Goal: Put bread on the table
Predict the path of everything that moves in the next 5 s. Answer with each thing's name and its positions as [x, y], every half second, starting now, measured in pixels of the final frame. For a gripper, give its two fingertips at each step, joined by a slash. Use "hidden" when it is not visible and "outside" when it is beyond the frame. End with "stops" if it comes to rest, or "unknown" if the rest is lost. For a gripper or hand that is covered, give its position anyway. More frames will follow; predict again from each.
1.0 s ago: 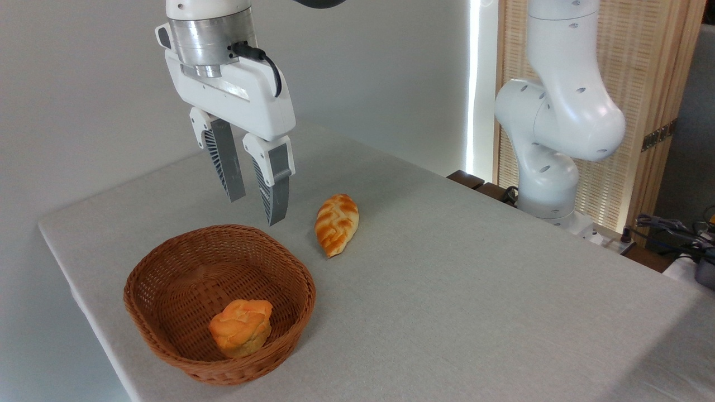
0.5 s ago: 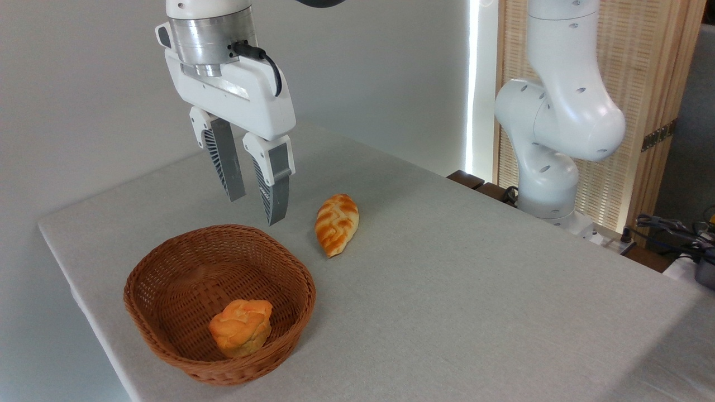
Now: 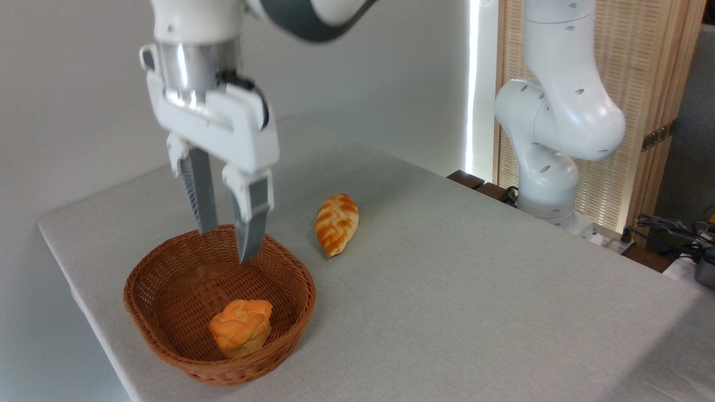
round orange bread roll: [241, 327] [241, 327] [241, 327] [239, 328] [237, 328] [223, 310] [278, 244] [351, 220] [369, 234] [367, 242] [364, 250]
robot gripper: [208, 232]/[248, 260] [215, 274]/[250, 303] [220, 302]/[250, 329] [222, 309]/[247, 331] [224, 316]/[245, 332] [212, 299]/[229, 311] [269, 234]/[282, 243] [343, 214]/[353, 221] [342, 214]/[357, 226] [306, 198]/[332, 217] [270, 181]/[307, 209]

